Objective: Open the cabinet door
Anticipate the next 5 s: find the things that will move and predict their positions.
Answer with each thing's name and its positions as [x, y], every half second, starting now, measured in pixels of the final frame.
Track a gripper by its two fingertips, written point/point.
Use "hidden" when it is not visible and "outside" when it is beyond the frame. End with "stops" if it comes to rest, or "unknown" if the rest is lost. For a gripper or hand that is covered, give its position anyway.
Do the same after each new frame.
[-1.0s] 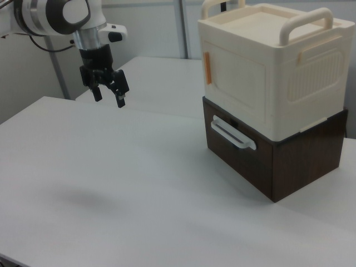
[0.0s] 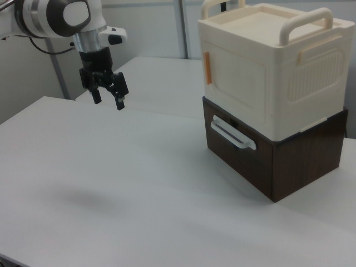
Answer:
cream cabinet door with orange handle: [235, 80] [235, 80] [235, 80] [235, 80] [235, 80] [235, 80] [235, 80] [234, 80] [233, 81] [228, 84] [221, 88]
gripper: [121, 109]/[100, 103] [122, 105]/[103, 99] [161, 90]/[146, 81] [189, 77]/[173, 69] [203, 77]/[187, 70] [210, 67]/[196, 60] [214, 65]/[203, 60] [210, 64]/[206, 62] [207, 65]/[205, 63] [193, 74]/[190, 72] [171, 94]/[156, 88]

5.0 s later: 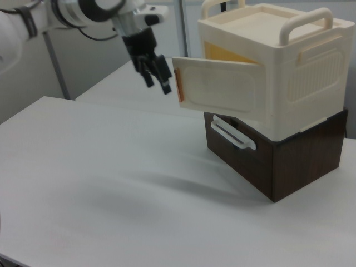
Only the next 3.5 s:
cream cabinet door with orange handle: [220, 88] [218, 90] [219, 94] [226, 107] [234, 120] [228, 118] [220, 114] [216, 111]
gripper: [169, 93]/[153, 87] [160, 49]/[142, 43] [182, 49]/[164, 41] [198, 80]/[178, 75] [196, 90]/[173, 87] [175, 94]/[154, 88] [141, 101]/[120, 96] [127, 106]/[107, 102]

